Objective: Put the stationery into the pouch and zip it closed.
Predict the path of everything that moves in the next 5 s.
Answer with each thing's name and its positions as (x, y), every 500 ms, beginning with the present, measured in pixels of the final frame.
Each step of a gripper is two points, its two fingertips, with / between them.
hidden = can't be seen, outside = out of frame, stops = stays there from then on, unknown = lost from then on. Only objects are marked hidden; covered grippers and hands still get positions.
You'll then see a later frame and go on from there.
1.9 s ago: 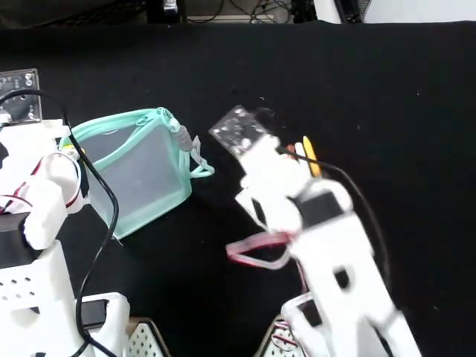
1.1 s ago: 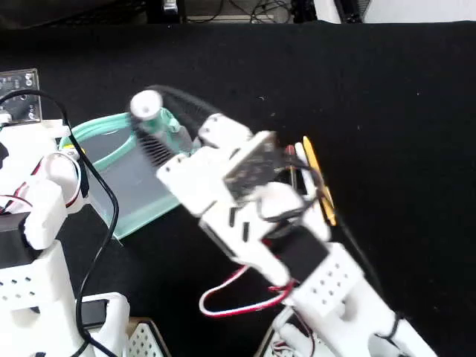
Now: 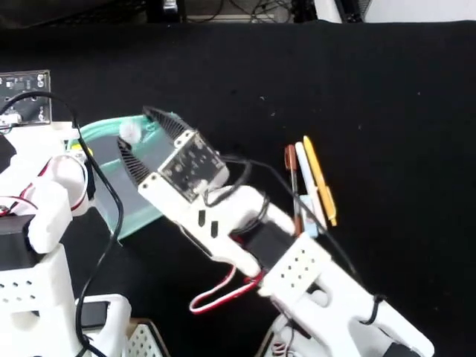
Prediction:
green glue stick with white cap: (132, 135) (119, 208) stops
red-capped pen: (294, 189) hidden hidden (294, 189) (294, 189) (294, 190) hidden hidden hidden (271, 225) (260, 186)
right gripper: (118, 138)/(145, 109) (190, 113)/(231, 78) (231, 137)/(268, 114) (273, 161)/(306, 151) (286, 170)/(308, 164) (287, 169)/(300, 164) (281, 181)/(292, 177) (272, 203)/(282, 198) (261, 212)/(270, 207) (254, 207)/(264, 202) (243, 172)/(257, 164)

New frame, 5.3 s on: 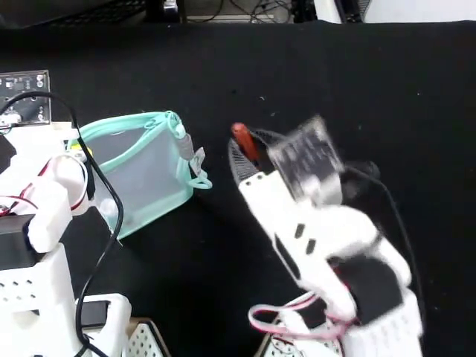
red-capped pen: (250, 150) (176, 86) (133, 66) (144, 87) (150, 114) hidden hidden hidden hidden hidden hidden
right gripper: (231, 140)/(248, 129) (153, 76)/(177, 61) (111, 57)/(136, 42) (125, 81)/(151, 69) (144, 106)/(171, 88) (216, 130)/(249, 113) (299, 184)/(328, 181) (300, 194)/(322, 191) (298, 199)/(318, 195) (295, 200)/(313, 196) (291, 202)/(307, 198)

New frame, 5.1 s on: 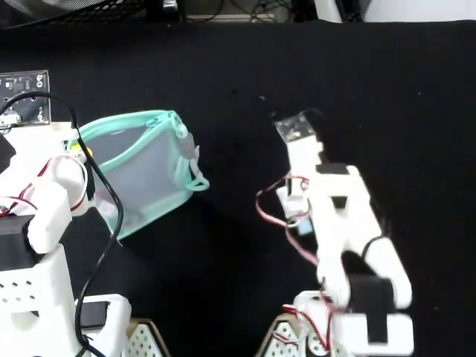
light blue eraser: (301, 213) (280, 223) (271, 227) (271, 227) (271, 227) hidden hidden (169, 109) (135, 107) (134, 114) (132, 121)
right gripper: (290, 202)/(306, 198) (267, 211)/(283, 205) (256, 214)/(271, 207) (256, 214)/(271, 207) (256, 214)/(271, 207) (254, 187)/(271, 179) (216, 137)/(236, 124) (148, 99)/(168, 82) (115, 96)/(132, 80) (111, 104)/(128, 88) (107, 111)/(124, 96)

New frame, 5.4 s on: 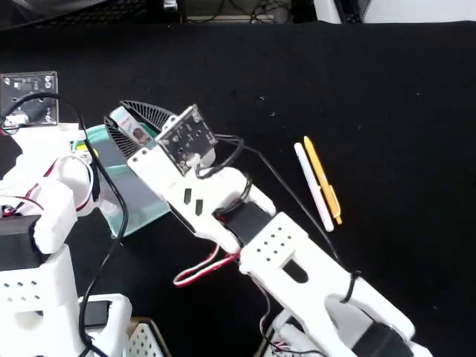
light blue eraser: (131, 127) (135, 133) (140, 138) (152, 145) (158, 150) (149, 137) (144, 162) (140, 187) (136, 201) stops
right gripper: (104, 118)/(121, 102) (109, 123)/(126, 108) (116, 128)/(133, 112) (131, 138)/(150, 122) (140, 148)/(160, 131) (129, 134)/(149, 118) (188, 140)/(213, 126) (246, 145)/(277, 134) (283, 155)/(313, 145) (291, 157)/(311, 149) (295, 155)/(309, 147)

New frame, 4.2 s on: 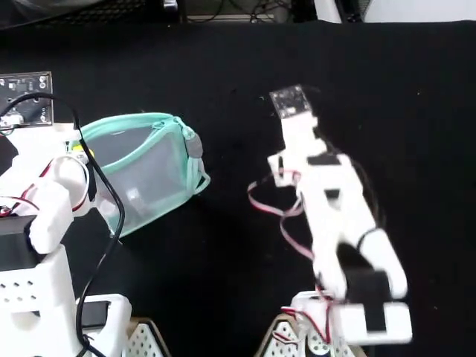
white pen: hidden hidden hidden hidden hidden (289, 199) (286, 206) (282, 218) hidden hidden (158, 89)
right gripper: (285, 161)/(310, 152) (295, 154)/(311, 147) (295, 155)/(308, 148) (293, 158)/(305, 151) (289, 159)/(299, 153) (275, 169)/(285, 163) (265, 182)/(273, 176) (259, 193)/(268, 187) (245, 176)/(256, 168) (193, 102)/(209, 91) (151, 69)/(170, 56)

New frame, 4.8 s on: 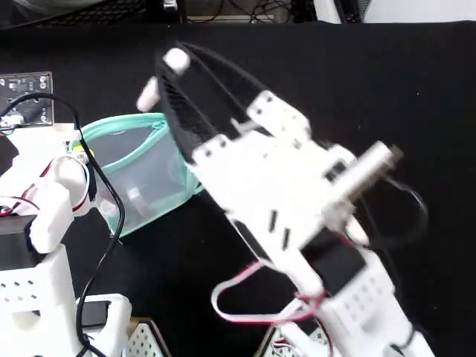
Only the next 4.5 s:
white pen: (161, 80) (152, 102) (141, 157) (136, 189) stops
yellow pen: hidden (322, 179) (322, 179) hidden hidden hidden (322, 176) (321, 171) (320, 160) (319, 151)
right gripper: (158, 57)/(178, 42) (140, 88)/(158, 76) (131, 129)/(154, 103) (221, 138)/(257, 115) (285, 136)/(321, 122) (290, 141)/(318, 129) (295, 146)/(314, 137) (294, 149)/(305, 142) (299, 140)/(308, 135) (304, 116)/(314, 112)

